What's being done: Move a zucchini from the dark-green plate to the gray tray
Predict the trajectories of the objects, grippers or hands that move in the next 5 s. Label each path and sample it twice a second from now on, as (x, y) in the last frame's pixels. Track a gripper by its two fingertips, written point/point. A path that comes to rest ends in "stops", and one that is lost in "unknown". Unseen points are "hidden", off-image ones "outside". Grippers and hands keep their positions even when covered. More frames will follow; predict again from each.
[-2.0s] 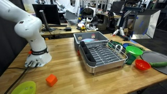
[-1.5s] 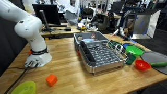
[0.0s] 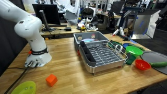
gripper: outside/(157, 24) (158, 28)/(148, 25) (143, 30)/(135, 26) (141, 30)/(132, 26) (141, 30)/(132, 26) (136, 33)/(128, 30) (128, 38)/(121, 34) (126, 43)/(119, 39) (124, 44)/(117, 40) stops

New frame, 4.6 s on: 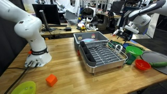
dark green zucchini: (118, 45) (118, 45) (118, 45) (118, 45) (118, 45) (118, 45) (119, 43) (121, 40) (125, 39) (129, 40) (132, 41)
gripper: (124, 43)/(117, 39) (123, 46)/(117, 42) (123, 47)/(117, 43) (124, 48)/(118, 45) (121, 47)/(119, 45) (121, 46)/(119, 45) (121, 43)/(119, 42) (123, 41)/(121, 39) (127, 40)/(125, 38) (131, 41)/(129, 39) (131, 41)/(130, 39)

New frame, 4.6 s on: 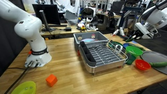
dark green zucchini: (130, 40) (133, 41) (136, 42) (139, 42) (146, 47) (150, 52) (148, 54) stops
gripper: (131, 41)/(130, 39) (131, 41)/(130, 39) (134, 41)/(132, 39) (140, 44)/(139, 42) (150, 48)/(148, 46) (153, 52)/(152, 50) (150, 56)/(149, 54) (149, 55)/(148, 53) (150, 54)/(148, 49) (151, 44)/(148, 38) (149, 41)/(144, 34)

